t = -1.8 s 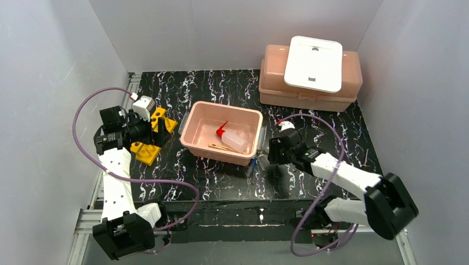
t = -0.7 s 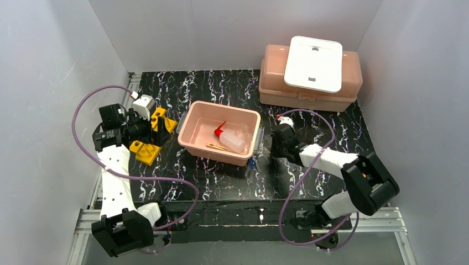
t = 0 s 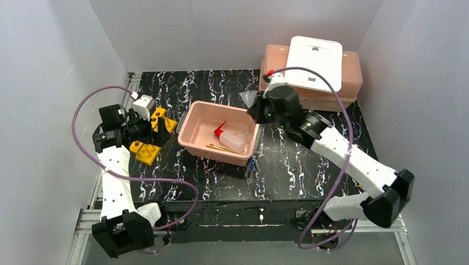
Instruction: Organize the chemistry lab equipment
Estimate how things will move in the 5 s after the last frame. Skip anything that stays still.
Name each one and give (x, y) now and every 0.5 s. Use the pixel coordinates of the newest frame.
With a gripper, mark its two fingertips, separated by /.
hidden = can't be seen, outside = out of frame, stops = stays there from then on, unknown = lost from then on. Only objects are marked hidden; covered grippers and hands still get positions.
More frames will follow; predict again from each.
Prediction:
clear plastic funnel: (250, 99) (245, 122) (243, 137) (242, 137) (240, 137) stops
clear glass tube: (258, 169) (258, 169) (258, 169) (258, 169) (258, 169) (258, 169) (258, 169) (259, 166) (269, 145) (239, 104) hidden
robot's right gripper: (250, 110)/(250, 110) (231, 120)/(245, 116) (255, 125)/(274, 123) (263, 166)/(277, 166) (258, 164)/(268, 164) (255, 163)/(265, 163) (254, 167)/(262, 166) (263, 166)/(264, 166) (273, 157)/(273, 157) (241, 117)/(241, 117) (220, 128)/(229, 124)

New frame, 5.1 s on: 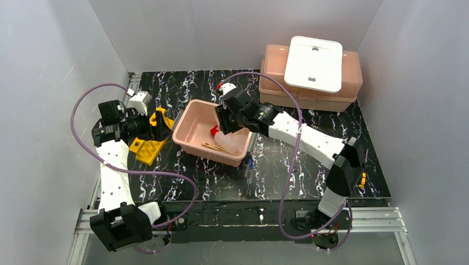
pink plastic bin: (215, 132) (215, 132) (215, 132) (218, 137) (224, 145) stops
blue-capped test tube: (251, 173) (251, 173) (251, 173) (255, 175) (263, 178) (274, 183) (279, 185) (279, 185) (279, 184) stops
blue-capped test tube: (248, 168) (248, 168) (248, 168) (253, 169) (261, 173) (272, 178) stops
robot's right gripper: (220, 128)/(229, 124) (237, 129)/(249, 125) (242, 141)/(255, 139) (246, 139)/(250, 139) (259, 140)/(263, 139) (263, 132)/(276, 131) (283, 177)/(296, 181) (281, 186)/(293, 191) (279, 181)/(288, 184) (272, 170)/(286, 172) (280, 178)/(289, 180)

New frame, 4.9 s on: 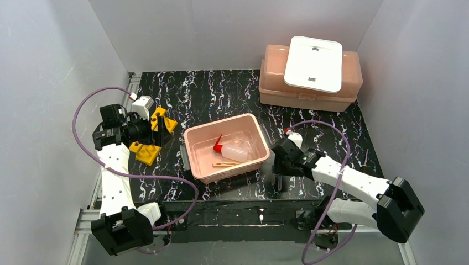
blue-capped test tube: (280, 182) (280, 181) (284, 143) (251, 138) (248, 148) (240, 144) stops
blue-capped test tube: (274, 177) (275, 177) (276, 177) (274, 175) (275, 175) (275, 175) (275, 175) (277, 174) (260, 171) (238, 166) (219, 165)
robot's right gripper: (275, 169)/(286, 170) (279, 178)/(287, 179) (284, 178)/(286, 178) (278, 131)/(281, 132) (248, 133)/(252, 133) (258, 129)/(271, 127) (277, 174)/(289, 174) (272, 174)/(281, 175) (280, 176)/(280, 176) (280, 139)/(280, 139) (228, 145)/(234, 142)

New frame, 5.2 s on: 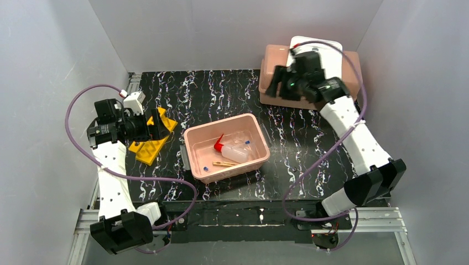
white bin lid: (314, 64) (314, 64) (314, 63) (314, 59) (294, 62) (246, 85) (226, 106) (206, 124) (205, 130) (204, 119) (195, 97)
robot's left gripper: (151, 132)/(170, 132) (155, 135)/(173, 136) (156, 138)/(173, 141) (155, 139)/(172, 142) (154, 137)/(171, 140) (165, 112)/(178, 126) (170, 101)/(183, 128) (172, 107)/(182, 134) (173, 135)/(175, 141) (166, 118)/(168, 120) (158, 112)/(160, 114)
robot's right gripper: (265, 92)/(280, 95) (304, 88)/(315, 101) (317, 80)/(323, 94) (321, 76)/(323, 84) (320, 67)/(321, 69) (266, 101)/(268, 99) (252, 111)/(254, 107) (231, 128)/(232, 124) (231, 132)/(232, 127) (247, 137)/(260, 111) (255, 87)/(273, 86)

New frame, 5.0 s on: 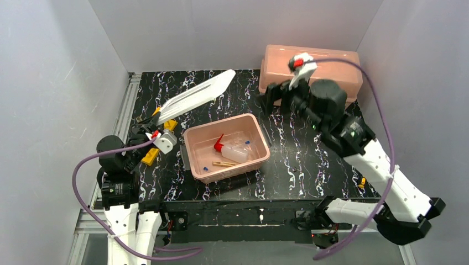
white bin lid: (196, 97) (185, 102) (186, 103) (187, 101) (197, 97) (222, 115) (227, 139) (227, 146) stops
robot's left gripper: (161, 112)/(163, 115) (158, 114)/(159, 115) (160, 114)/(161, 115) (160, 113)/(161, 114) (151, 102)/(162, 119) (144, 109)/(164, 129) (156, 127)/(175, 146) (164, 136)/(182, 153) (168, 142)/(184, 159) (180, 157)/(190, 179) (180, 159)/(191, 181)
robot's right gripper: (256, 96)/(280, 87) (243, 88)/(252, 99) (231, 87)/(239, 101) (221, 95)/(225, 102) (231, 90)/(232, 92) (248, 117)/(249, 119) (256, 127)/(256, 129) (256, 132)/(259, 136) (259, 127)/(262, 131) (261, 125)/(265, 130) (267, 114)/(280, 122)

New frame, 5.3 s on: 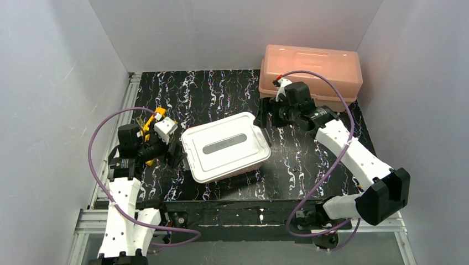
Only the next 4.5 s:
robot's left gripper: (172, 138)/(188, 153) (174, 132)/(189, 147) (175, 125)/(190, 141) (170, 120)/(187, 134) (172, 120)/(189, 133) (169, 119)/(187, 132) (164, 129)/(185, 138) (178, 140)/(197, 143) (186, 145)/(202, 146) (191, 146)/(203, 145)
robot's right gripper: (255, 121)/(273, 120) (252, 120)/(271, 117) (249, 120)/(268, 118) (247, 116)/(266, 113) (248, 116)/(267, 113) (251, 117)/(271, 115) (262, 122)/(283, 122) (265, 117)/(284, 120) (265, 120)/(283, 124) (266, 132)/(283, 137)

